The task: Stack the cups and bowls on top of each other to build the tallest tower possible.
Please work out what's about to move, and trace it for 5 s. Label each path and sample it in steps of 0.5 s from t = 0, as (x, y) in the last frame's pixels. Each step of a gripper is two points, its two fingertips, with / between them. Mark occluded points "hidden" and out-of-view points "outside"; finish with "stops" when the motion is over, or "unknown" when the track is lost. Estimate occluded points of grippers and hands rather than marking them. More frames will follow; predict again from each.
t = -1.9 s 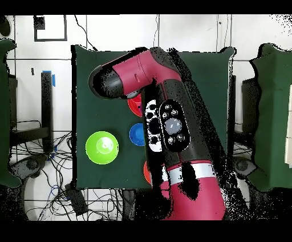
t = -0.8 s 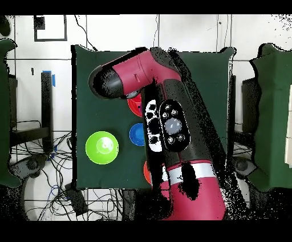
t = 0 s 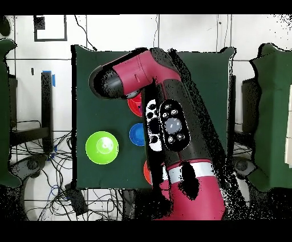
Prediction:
gripper: (139, 74)/(139, 74) (138, 76)/(138, 76) (138, 78)/(138, 78) (142, 81)/(142, 81) (141, 81)/(141, 81) (141, 82)/(141, 82) (142, 82)/(142, 82) (141, 83)/(141, 83) (140, 82)/(140, 82) (140, 80)/(140, 80) (139, 79)/(139, 79)

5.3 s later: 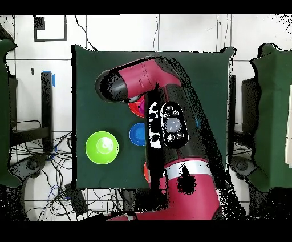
light blue cup: hidden hidden hidden hidden hidden hidden hidden (151, 64) (151, 60) (150, 56) (150, 57)
gripper: (139, 80)/(139, 80) (138, 80)/(138, 80) (139, 81)/(139, 81) (140, 82)/(140, 82) (139, 84)/(139, 84) (139, 86)/(139, 86) (140, 87)/(140, 87) (136, 89)/(145, 86) (140, 88)/(140, 88) (140, 90)/(140, 90) (138, 84)/(138, 84)

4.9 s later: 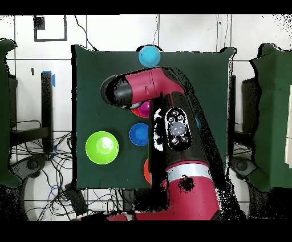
gripper: (139, 89)/(139, 89) (140, 80)/(140, 80) (145, 96)/(145, 96) (154, 114)/(154, 114) (153, 116)/(153, 116) (147, 117)/(147, 117) (143, 116)/(153, 120) (143, 117)/(153, 120) (142, 114)/(151, 117) (139, 112)/(148, 115) (135, 111)/(144, 113)

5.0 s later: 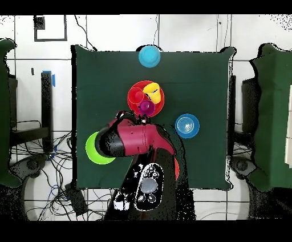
gripper: (135, 111)/(144, 113) (133, 112)/(142, 114) (137, 111)/(146, 114) (136, 111)/(145, 114) (128, 112)/(137, 115) (129, 113)/(138, 116) (133, 116)/(141, 119) (129, 120)/(137, 122) (125, 121)/(133, 124) (128, 121)/(137, 124) (130, 122)/(138, 125)

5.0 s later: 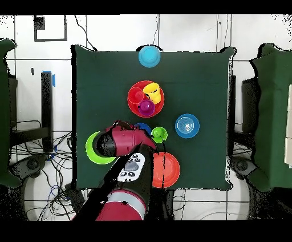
gripper: (130, 122)/(138, 125) (131, 124)/(139, 126) (131, 125)/(139, 128) (131, 124)/(139, 128) (131, 120)/(139, 124) (129, 120)/(137, 123) (129, 119)/(137, 123) (131, 121)/(139, 124) (130, 123)/(138, 126) (130, 124)/(138, 127) (134, 127)/(134, 127)

